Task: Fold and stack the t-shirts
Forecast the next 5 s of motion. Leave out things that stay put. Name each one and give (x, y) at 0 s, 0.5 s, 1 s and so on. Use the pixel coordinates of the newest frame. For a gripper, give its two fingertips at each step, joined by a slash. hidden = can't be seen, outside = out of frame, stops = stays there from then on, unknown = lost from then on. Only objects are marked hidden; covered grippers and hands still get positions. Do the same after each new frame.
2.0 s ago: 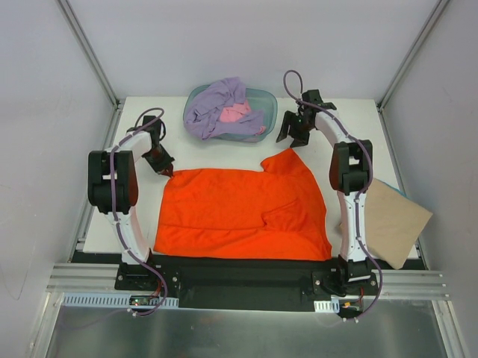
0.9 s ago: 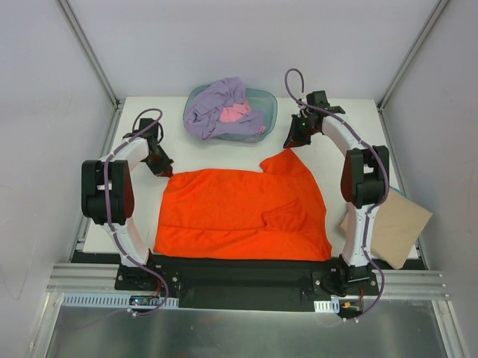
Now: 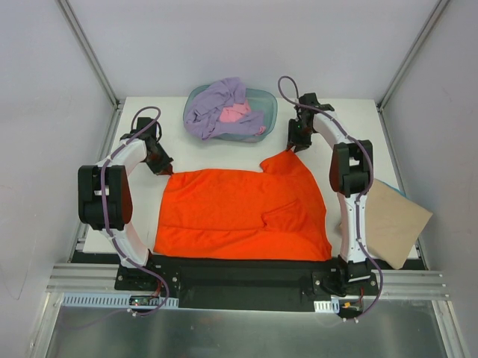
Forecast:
orange t-shirt: (246, 213) (245, 213) (245, 214) (242, 219) (243, 225) (243, 227) (245, 230) (246, 231) (246, 231) (246, 230) (246, 226)
robot's left gripper: (172, 173)/(172, 172) (172, 174)/(172, 173) (172, 177)/(172, 176) (170, 187)/(170, 187) (162, 196)/(163, 196) (162, 195)/(162, 194) (163, 209)/(164, 208) (151, 216)/(168, 195) (182, 205)/(204, 190) (182, 221)/(205, 207) (175, 226)/(198, 213)
robot's right gripper: (288, 150)/(294, 151) (283, 155)/(283, 155) (282, 163)/(282, 163) (294, 185)/(294, 185) (309, 202)/(309, 202) (311, 210)/(311, 210) (311, 232)/(311, 232) (300, 237)/(324, 237) (287, 228)/(310, 230) (286, 233)/(309, 236) (287, 234)/(310, 239)

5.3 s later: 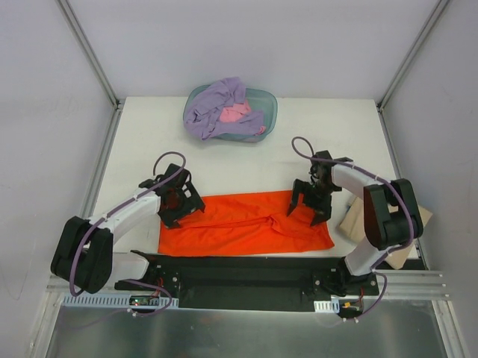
orange t-shirt: (246, 224) (252, 200) (266, 183) (277, 172) (281, 169) (281, 169) (281, 169) (281, 170) (284, 175) (290, 185) (291, 188)
robot's left gripper: (180, 224)/(202, 210) (201, 211)/(222, 197) (226, 216)/(248, 205) (262, 213)/(285, 205) (262, 205)/(286, 202) (189, 206)/(210, 193) (168, 207)/(186, 189) (168, 208)/(185, 190) (172, 212)/(190, 194) (200, 230)/(218, 217) (226, 242)/(236, 235)
robot's right gripper: (289, 214)/(311, 223) (292, 167)/(311, 179) (300, 140)/(316, 153) (309, 129)/(324, 141) (310, 123)/(330, 130) (261, 179)/(283, 172) (226, 225)/(241, 209) (235, 234)/(243, 225) (251, 235)/(251, 235) (276, 257)/(276, 257) (280, 259)/(280, 259)

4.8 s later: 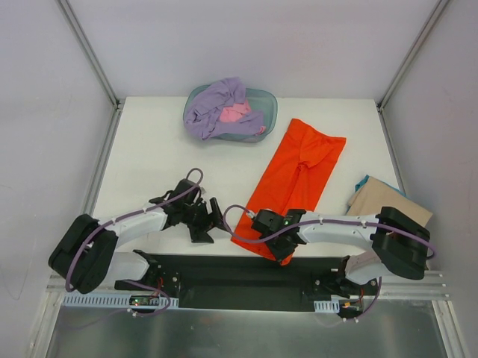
orange t-shirt: (291, 188) (291, 188) (291, 192) (293, 190) (297, 181) (298, 173) (298, 169) (297, 168) (297, 168) (297, 168) (287, 182)
robot's left gripper: (214, 240)/(230, 230) (234, 244)/(237, 242) (233, 246)/(233, 246) (237, 235)/(238, 235) (266, 186)/(266, 186) (277, 163)/(278, 163) (276, 156)/(277, 156) (269, 158)/(281, 153) (252, 170)/(273, 162) (209, 198)/(231, 190) (191, 207)/(213, 196)
robot's right gripper: (280, 259)/(280, 259) (279, 259)/(279, 259) (277, 266)/(277, 265) (277, 257)/(277, 257) (304, 219)/(304, 219) (313, 197)/(313, 197) (314, 183)/(314, 183) (299, 181)/(323, 177) (290, 183)/(313, 182) (260, 191)/(281, 186) (246, 215)/(267, 205)

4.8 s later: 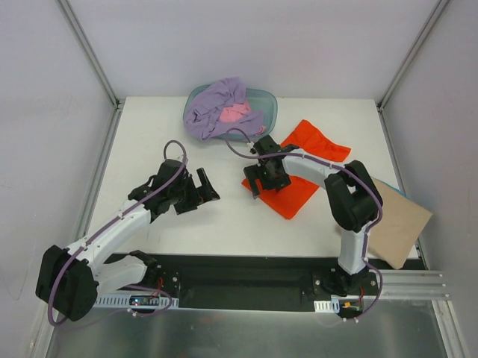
orange t-shirt: (296, 169) (276, 198) (276, 199) (275, 200) (274, 205) (270, 218) (273, 218) (274, 219) (273, 222) (267, 227) (269, 227)
robot's left gripper: (197, 206)/(218, 196) (182, 208)/(205, 196) (160, 211)/(182, 196) (156, 218)/(177, 200) (155, 218)/(176, 200) (155, 217)/(175, 199) (156, 212)/(176, 193) (157, 208)/(177, 190) (158, 206)/(178, 188) (159, 205)/(179, 188) (163, 205)/(183, 188)
robot's right gripper: (255, 197)/(276, 190) (238, 236)/(257, 220) (239, 247)/(254, 226) (249, 247)/(254, 239) (250, 249)/(250, 249) (245, 242)/(245, 242) (271, 217)/(271, 217) (272, 210)/(272, 210) (259, 223)/(259, 223) (270, 216)/(270, 216) (280, 214)/(281, 214)

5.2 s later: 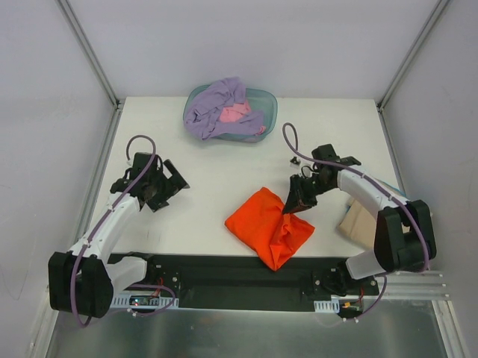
orange t-shirt: (270, 227) (270, 229) (270, 230) (273, 225) (270, 214) (270, 214) (268, 213) (267, 213) (263, 212) (272, 211) (309, 211)
robot's left gripper: (168, 202)/(188, 186) (205, 195)/(227, 185) (238, 209)/(259, 204) (234, 218)/(255, 212) (225, 214)/(247, 207) (230, 203)/(253, 197) (237, 203)/(241, 202) (238, 204)/(241, 203) (238, 204)/(241, 203) (229, 203)/(248, 199) (221, 196)/(244, 193)
robot's right gripper: (283, 213)/(285, 213) (289, 204)/(310, 205) (277, 231)/(297, 234) (282, 220)/(304, 222) (273, 199)/(295, 194) (311, 192)/(337, 198) (291, 212)/(311, 220) (286, 215)/(298, 220) (280, 215)/(284, 217) (290, 213)/(290, 214) (338, 207)/(338, 207)

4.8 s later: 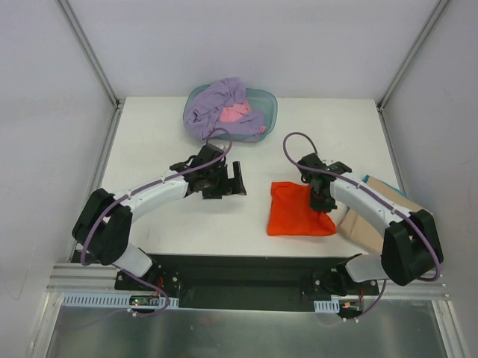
orange t-shirt: (299, 210) (333, 212) (352, 208) (363, 202) (371, 204) (379, 209) (387, 214) (388, 226) (388, 226) (388, 225) (385, 223)
robot's left gripper: (222, 197)/(245, 193) (216, 197)/(239, 194) (213, 197)/(236, 193) (211, 198)/(235, 193) (212, 198)/(235, 193) (205, 199)/(228, 193) (198, 198)/(220, 191) stops
robot's right gripper: (323, 211)/(324, 211) (358, 205)/(359, 205) (373, 196)/(374, 196) (383, 191)/(384, 191) (393, 204)/(394, 204) (405, 216)/(405, 216) (413, 220)/(414, 220) (402, 218)/(429, 222) (379, 203)/(406, 218) (374, 215)/(397, 231) (364, 212)/(388, 223)

